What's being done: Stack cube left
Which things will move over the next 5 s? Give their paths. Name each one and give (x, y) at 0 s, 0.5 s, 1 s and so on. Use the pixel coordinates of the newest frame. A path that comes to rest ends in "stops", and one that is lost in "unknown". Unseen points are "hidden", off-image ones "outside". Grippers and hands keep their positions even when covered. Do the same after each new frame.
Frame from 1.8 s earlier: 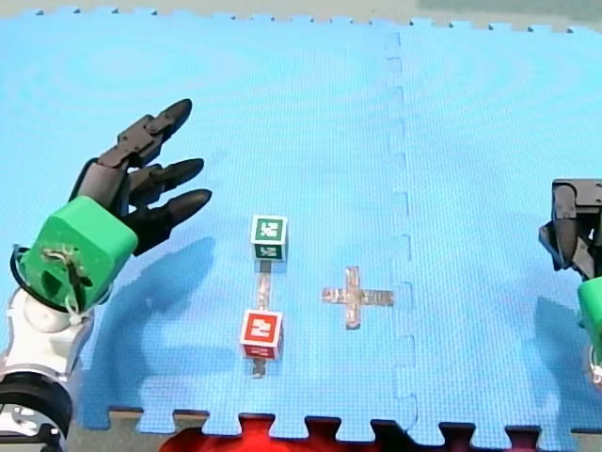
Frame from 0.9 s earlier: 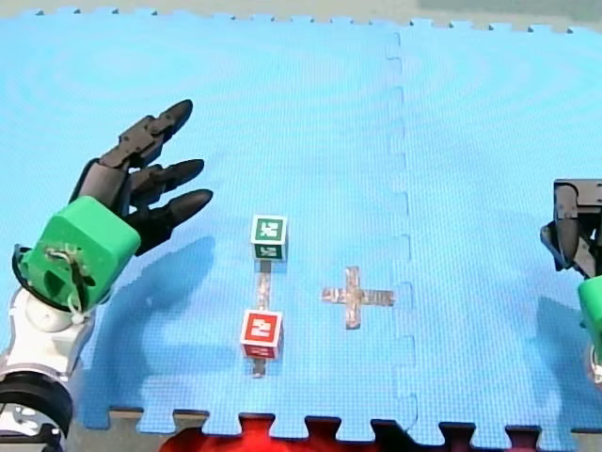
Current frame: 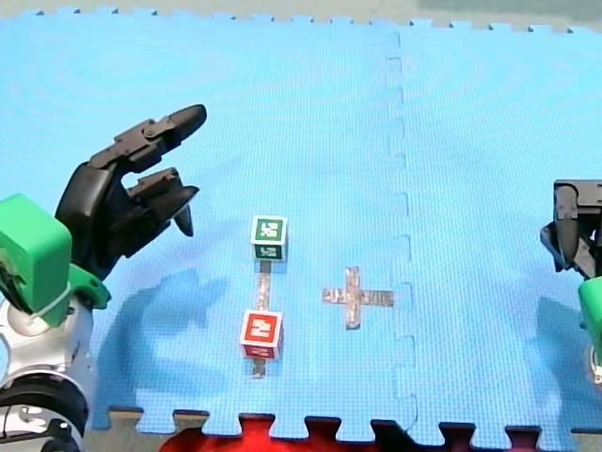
robot's left hand: (190, 213) (185, 214) (173, 236) (172, 246) (176, 306) (202, 323) (222, 324) (213, 343) (212, 347) (222, 349) (232, 348)
robot's right hand: (534, 216) (533, 217) (531, 217) (530, 216) (530, 214) (531, 212) (531, 208) (530, 206) stops

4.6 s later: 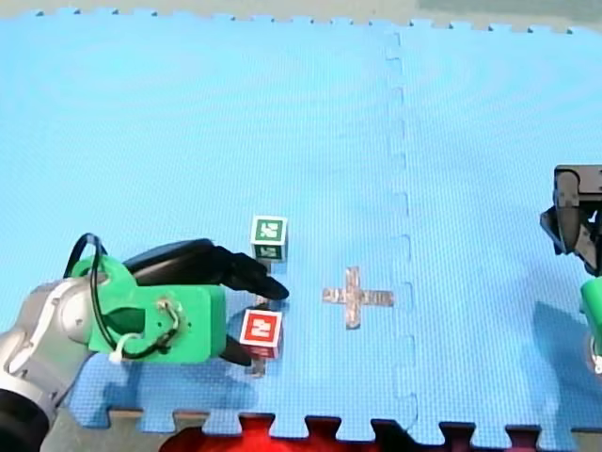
red cube: (262, 334) (262, 334) (261, 334) (261, 333) (262, 333) (272, 321) (296, 298) (320, 274) (331, 275) (343, 262) (354, 254)
robot's left hand: (224, 347) (232, 347) (220, 349) (221, 343) (220, 344) (234, 318) (249, 284) (277, 276) (294, 275) (302, 268) (314, 259)
robot's right hand: (533, 202) (530, 203) (534, 200) (535, 199) (538, 195) (530, 196) (528, 200) (518, 201) stops

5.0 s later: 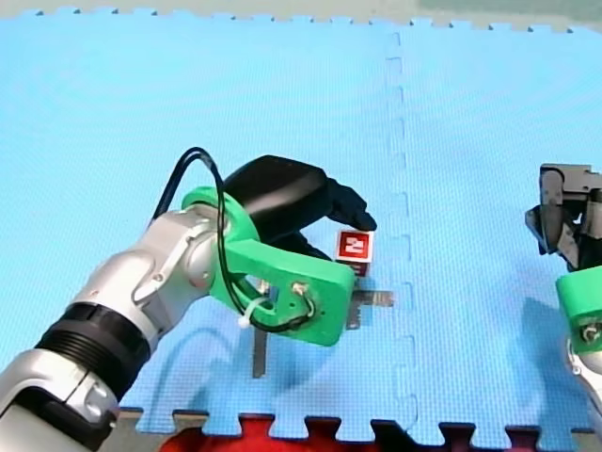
red cube: (354, 253) (358, 260) (362, 266) (356, 279) (351, 283) (348, 279) (346, 277) (338, 283) stops
robot's left hand: (313, 259) (324, 264) (322, 272) (313, 283) (309, 288) (308, 286) (308, 285) (322, 283) (322, 282) (323, 289) (278, 274)
robot's right hand: (518, 199) (515, 193) (518, 190) (521, 192) (522, 193) (516, 193) (513, 193) (512, 188) (509, 186) (507, 186) (505, 189)

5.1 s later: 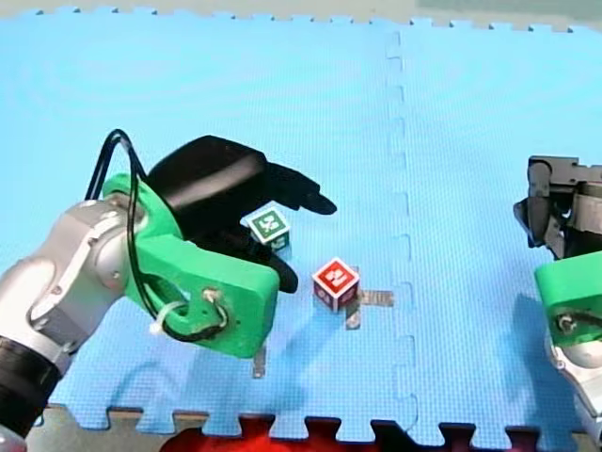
robot's left hand: (266, 262) (239, 242) (212, 235) (218, 243) (208, 245) (219, 231) (235, 232) (275, 250) (265, 264) (241, 256) (227, 255)
robot's right hand: (507, 191) (511, 197) (507, 198) (507, 198) (517, 196) (520, 198) (520, 202) stops

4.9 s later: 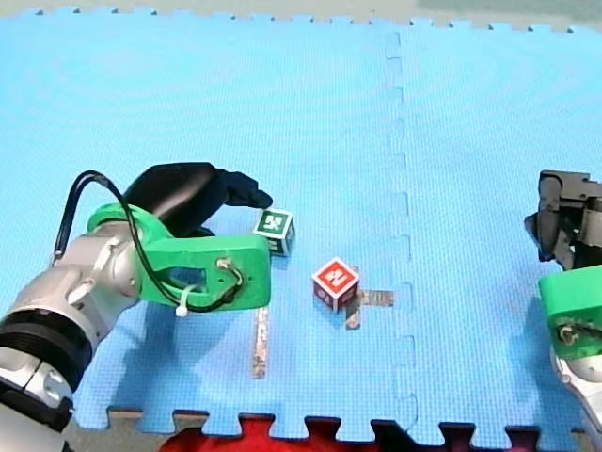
green cube: (274, 232) (282, 248) (282, 248) (282, 248) (282, 248) (282, 249) (281, 250) (280, 248) (279, 238) (288, 210) (302, 208)
robot's left hand: (226, 256) (232, 249) (233, 257) (233, 278) (243, 281) (257, 281) (260, 269) (259, 267) (256, 254) (258, 223) (267, 218)

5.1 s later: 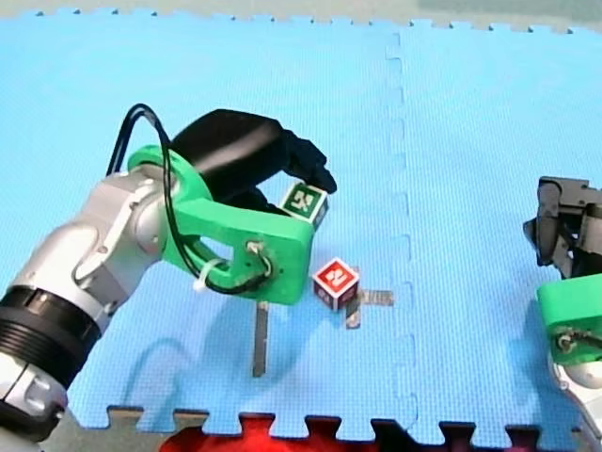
green cube: (304, 208) (314, 221) (322, 233) (329, 247) (336, 253) (342, 251) (338, 265) stops
robot's left hand: (272, 222) (281, 235) (286, 247) (294, 261) (299, 263) (304, 263) (302, 273) (300, 276) (302, 276) (315, 277) (341, 268)

